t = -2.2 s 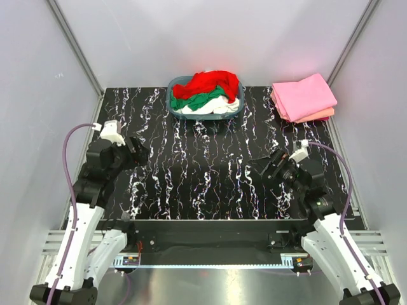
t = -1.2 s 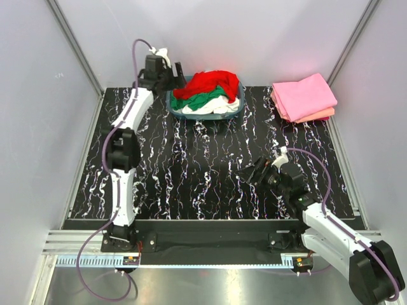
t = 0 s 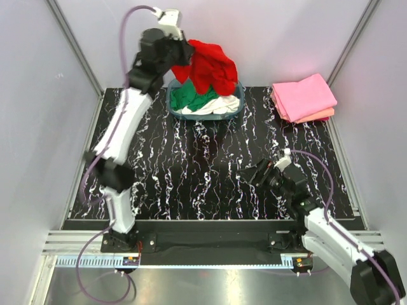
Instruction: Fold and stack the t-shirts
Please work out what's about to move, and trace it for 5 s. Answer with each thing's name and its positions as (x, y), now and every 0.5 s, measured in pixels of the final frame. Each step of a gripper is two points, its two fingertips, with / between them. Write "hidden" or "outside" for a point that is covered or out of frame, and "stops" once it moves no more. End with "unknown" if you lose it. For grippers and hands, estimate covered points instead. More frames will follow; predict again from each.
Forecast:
red t-shirt: (207, 67) (178, 136) (167, 192) (167, 192) (170, 192) (200, 186) (221, 180) stops
robot's left gripper: (191, 46)/(191, 46) (143, 129)/(166, 130) (134, 175)/(156, 170) (131, 181)/(152, 173) (133, 179)/(153, 170) (137, 176)/(155, 168) (156, 173)/(174, 168) (178, 154)/(194, 152) (197, 151)/(202, 151) (189, 151)/(189, 151) (171, 153)/(183, 152)
robot's right gripper: (238, 171)/(249, 176) (244, 170)/(256, 176) (206, 182)/(225, 185) (200, 161)/(219, 163) (214, 165)/(214, 165) (260, 159)/(280, 170) (241, 148)/(260, 153) (233, 144)/(251, 147) (232, 148)/(251, 150) (218, 147)/(235, 148) (211, 156)/(227, 154)

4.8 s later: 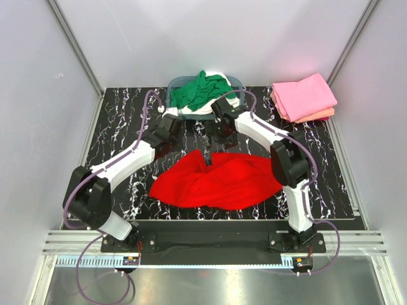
red t-shirt: (221, 180) (221, 180) (221, 180) (221, 180) (222, 180) (224, 171) (222, 163) (208, 167) (204, 184) (219, 187) (212, 182)
robot's left gripper: (179, 145)/(179, 145) (172, 157)/(185, 156) (174, 157)/(185, 157) (191, 153)/(203, 154) (200, 150)/(200, 150) (178, 122)/(178, 122) (126, 132)/(126, 132) (39, 157)/(39, 157) (64, 80)/(64, 80) (147, 115)/(148, 115) (137, 124)/(159, 121)
robot's right gripper: (209, 149)/(225, 148) (213, 158)/(226, 156) (219, 156)/(219, 156) (232, 155)/(232, 155) (232, 156)/(232, 156) (253, 125)/(253, 125) (298, 119)/(298, 119) (354, 135)/(354, 135) (344, 86)/(344, 86) (287, 137)/(296, 140) (272, 135)/(291, 142)

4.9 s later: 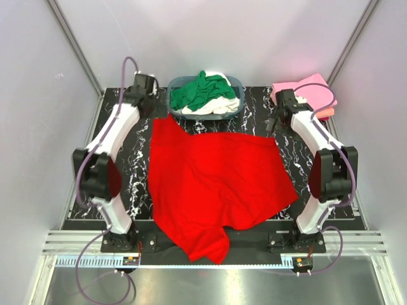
red t-shirt: (212, 182) (212, 182) (213, 182) (215, 182) (208, 181) (198, 170) (198, 170) (204, 179) (206, 182) stops
robot's left gripper: (140, 117)/(162, 116) (144, 158)/(164, 153) (149, 180)/(167, 173) (163, 175)/(163, 175) (152, 166)/(152, 166) (139, 152)/(160, 148) (156, 179)/(175, 175) (169, 194)/(174, 193) (155, 191)/(176, 185) (148, 178)/(170, 176) (145, 176)/(167, 175)
robot's right gripper: (275, 133)/(294, 139) (252, 142)/(268, 146) (262, 138)/(277, 141) (269, 139)/(270, 139) (270, 130)/(270, 130) (269, 130)/(286, 136) (262, 157)/(270, 161) (267, 187)/(267, 187) (270, 163)/(280, 171) (275, 152)/(281, 155) (274, 151)/(279, 154)

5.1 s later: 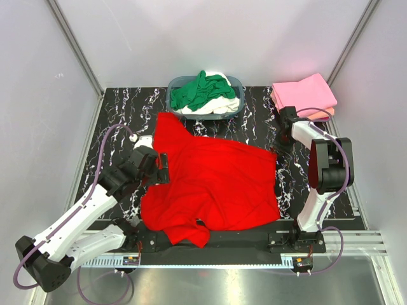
red t-shirt: (206, 182) (206, 182) (208, 180) (208, 179) (208, 179) (203, 173) (202, 167) stops
robot's left gripper: (144, 176)/(167, 175) (144, 176)/(167, 174) (144, 176)/(167, 174) (138, 171)/(160, 168) (156, 149)/(171, 145) (153, 132)/(166, 127) (144, 122)/(162, 117) (141, 170)/(163, 166) (146, 189)/(168, 185) (143, 196)/(164, 190) (146, 213)/(166, 209)
robot's right gripper: (274, 152)/(279, 155) (277, 156)/(277, 156) (277, 135)/(277, 135) (272, 130)/(289, 137) (255, 138)/(260, 141) (246, 123)/(251, 126) (246, 116)/(260, 124) (262, 152)/(278, 160) (256, 171)/(266, 175) (261, 178)/(266, 180) (268, 179)/(268, 179)

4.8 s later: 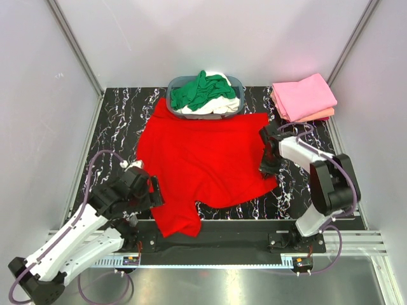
red t-shirt: (201, 161) (203, 168) (205, 172) stops
robot's left gripper: (144, 206)/(164, 201) (153, 230)/(171, 230) (159, 235)/(172, 235) (163, 230)/(172, 230) (161, 230)/(171, 229) (161, 230)/(171, 229) (161, 230)/(171, 229) (162, 230)/(171, 229) (162, 230)/(171, 229) (162, 230)/(171, 229) (163, 229)/(166, 229)
robot's right gripper: (265, 178)/(265, 178) (272, 187)/(272, 187) (271, 194)/(274, 197) (267, 197)/(275, 203) (265, 193)/(271, 197) (268, 197)/(268, 197) (268, 185)/(278, 191) (269, 188)/(276, 192) (272, 191)/(273, 192) (273, 193)/(273, 193) (272, 207)/(273, 209)

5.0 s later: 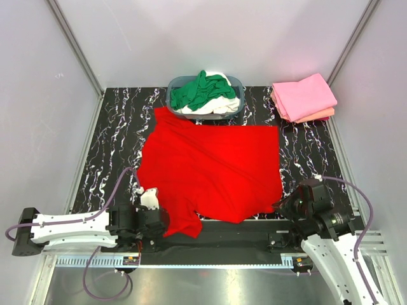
red t-shirt: (205, 173) (207, 175) (207, 175) (206, 176) (207, 177) (207, 177) (211, 172) (211, 168) (206, 161) stops
robot's left gripper: (163, 229)/(166, 229) (158, 231)/(173, 230) (165, 223)/(165, 223) (156, 229)/(156, 229) (162, 230)/(162, 230) (162, 237)/(162, 237) (163, 200)/(163, 200) (154, 168)/(154, 168) (146, 158)/(146, 158) stops
robot's right gripper: (273, 206)/(273, 207) (264, 203)/(273, 215) (261, 202)/(274, 215) (259, 197)/(274, 211) (258, 193)/(276, 204) (259, 194)/(279, 204) (259, 194)/(279, 203) (257, 181)/(276, 191) (259, 192)/(272, 200) (244, 217)/(255, 219) (235, 225)/(249, 226)

